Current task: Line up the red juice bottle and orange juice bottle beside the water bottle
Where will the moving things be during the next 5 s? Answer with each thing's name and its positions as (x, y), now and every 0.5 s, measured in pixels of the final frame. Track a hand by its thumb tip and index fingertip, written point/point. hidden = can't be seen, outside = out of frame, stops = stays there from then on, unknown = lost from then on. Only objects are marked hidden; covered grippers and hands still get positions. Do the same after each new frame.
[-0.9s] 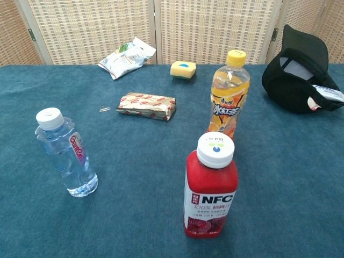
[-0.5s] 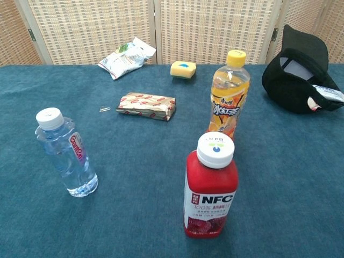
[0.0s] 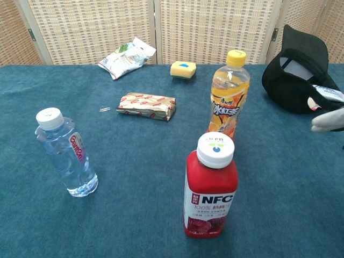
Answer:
red juice bottle: (210, 187) (210, 187) (210, 187) (199, 169) (164, 147) (141, 149) (146, 146) (151, 143) stops
five-fingered robot hand: (343, 210)/(313, 123) (275, 218)/(237, 133) (225, 221)/(190, 150) (199, 190)/(177, 144) (160, 163)/(150, 123) (136, 163)/(129, 123) (142, 157)/(133, 109) (186, 126)/(159, 56) (252, 70)/(225, 9) (266, 77)/(250, 18) (251, 102)/(240, 48)

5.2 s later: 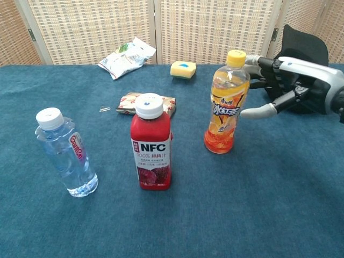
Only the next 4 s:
orange drink bottle with yellow cap: (227, 103) (225, 104) (225, 107) (234, 118) (233, 128) (235, 128) stops
five-fingered robot hand: (241, 113)/(229, 62) (225, 112)/(215, 77) (219, 113)/(208, 88) (230, 128)/(212, 99) (230, 140)/(211, 106) (235, 151)/(215, 93) (255, 144)/(232, 75) (343, 94)/(325, 28) outside

